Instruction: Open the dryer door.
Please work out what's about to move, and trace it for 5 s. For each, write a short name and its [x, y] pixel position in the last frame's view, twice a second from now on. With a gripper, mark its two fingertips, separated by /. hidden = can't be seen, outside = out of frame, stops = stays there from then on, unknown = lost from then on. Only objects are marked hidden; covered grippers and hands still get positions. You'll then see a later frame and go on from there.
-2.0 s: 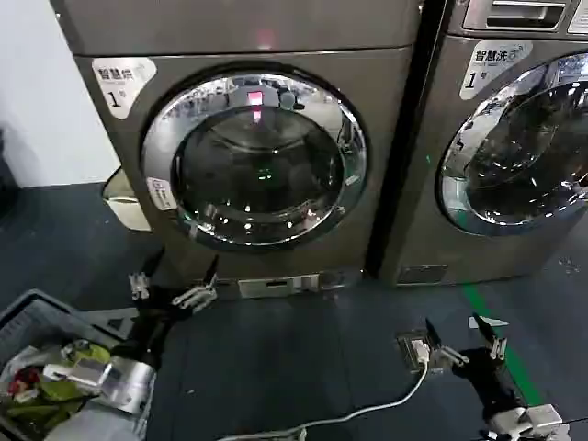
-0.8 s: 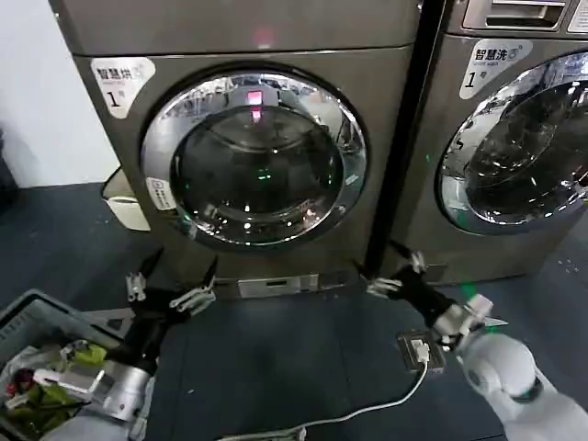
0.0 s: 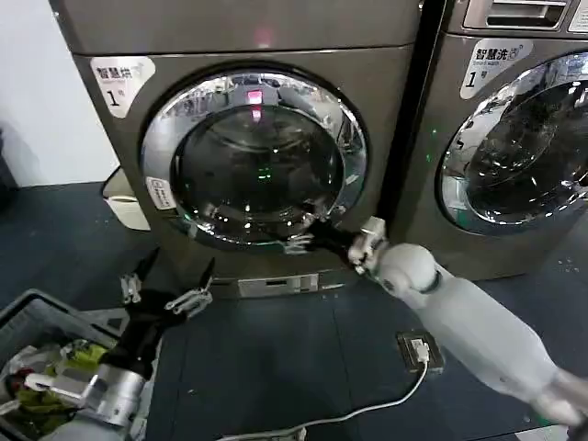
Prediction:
round chrome-rimmed dryer door: [254, 160] [254, 160] [254, 160] [254, 160] [254, 160] [253, 162] [251, 167] [248, 177] [246, 191] [259, 215] [283, 232]
left gripper: [159, 246]/[214, 257] [159, 246]/[214, 257] [155, 245]/[212, 255] [154, 244]/[211, 254] [152, 242]/[210, 253] [146, 239]/[203, 250] [113, 229]/[170, 246] [79, 221]/[134, 235] [61, 214]/[111, 227] [107, 216]/[146, 239] [181, 229]/[210, 270]
right gripper: [260, 231]/[296, 204] [214, 216]/[246, 188] [173, 218]/[207, 186] [160, 216]/[191, 184] [149, 215]/[177, 183] [139, 225]/[171, 190] [139, 244]/[169, 203] [143, 272]/[171, 223] [154, 309]/[178, 249] [194, 367]/[205, 289] [249, 403]/[247, 317]

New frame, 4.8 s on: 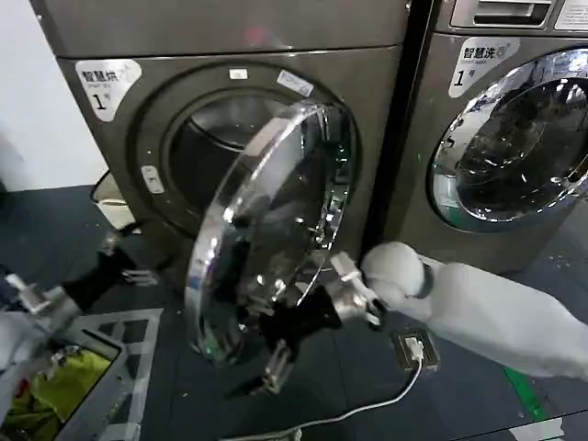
round chrome-rimmed dryer door: [272, 228] [300, 239] [360, 247] [419, 255] [436, 253] [453, 250] [467, 242] [474, 223] [476, 201] [474, 187] [474, 188]
left gripper: [144, 220]/[175, 254] [235, 242]/[261, 294] [271, 244]/[299, 300] [307, 246]/[337, 305] [348, 241]/[380, 298] [390, 235]/[423, 291] [418, 215]/[451, 270] [438, 205]/[471, 252] [424, 197]/[455, 240] [400, 196]/[434, 232] [417, 201]/[456, 238]
right gripper: [223, 397]/[226, 312] [288, 412]/[279, 323] outside outside outside outside outside outside outside outside outside

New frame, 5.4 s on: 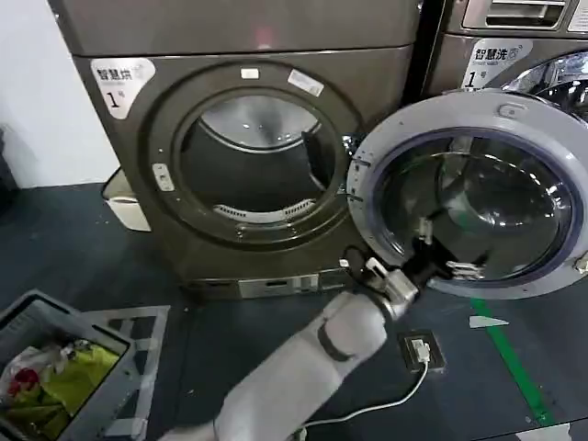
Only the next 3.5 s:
left gripper: [448, 208]/[491, 251] [379, 245]/[414, 295] [268, 273]/[291, 323] [186, 284]/[216, 308] [118, 319]/[152, 332] [80, 322]/[112, 338] [67, 331]/[100, 344] [53, 340]/[87, 351]

